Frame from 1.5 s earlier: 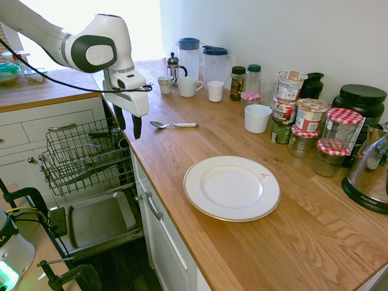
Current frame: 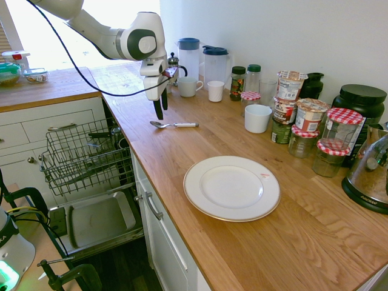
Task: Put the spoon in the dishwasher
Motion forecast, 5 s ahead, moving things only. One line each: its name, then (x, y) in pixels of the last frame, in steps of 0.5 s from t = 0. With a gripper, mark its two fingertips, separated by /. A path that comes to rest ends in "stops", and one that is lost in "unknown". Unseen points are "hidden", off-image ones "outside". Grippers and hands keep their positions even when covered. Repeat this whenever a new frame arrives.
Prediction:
metal spoon with white handle: (174, 125) (174, 125) (174, 125) (174, 125) (174, 125) (175, 124) (162, 104) (120, 97) (82, 109) (69, 130) (83, 150)
gripper: (162, 119)/(167, 110) (169, 126)/(174, 118) (170, 129)/(175, 121) (171, 129)/(175, 121) (173, 127)/(175, 123) (174, 125)/(175, 124) (168, 111)/(168, 111) (122, 94)/(122, 94) (80, 110)/(80, 109) (71, 132)/(71, 132) (84, 152)/(83, 151)

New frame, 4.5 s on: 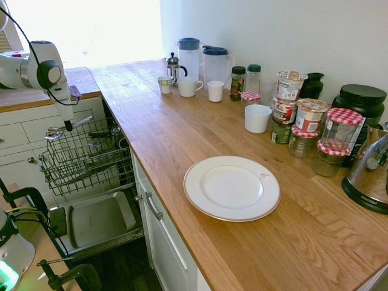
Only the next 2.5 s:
metal spoon with white handle: (69, 129) (82, 149) (94, 154) (90, 155) (88, 159) (88, 172)
gripper: (70, 131)/(70, 130) (82, 151)/(82, 151) (96, 154)/(96, 154) (90, 154)/(90, 154) (88, 156)/(88, 155) (87, 159)/(85, 156)

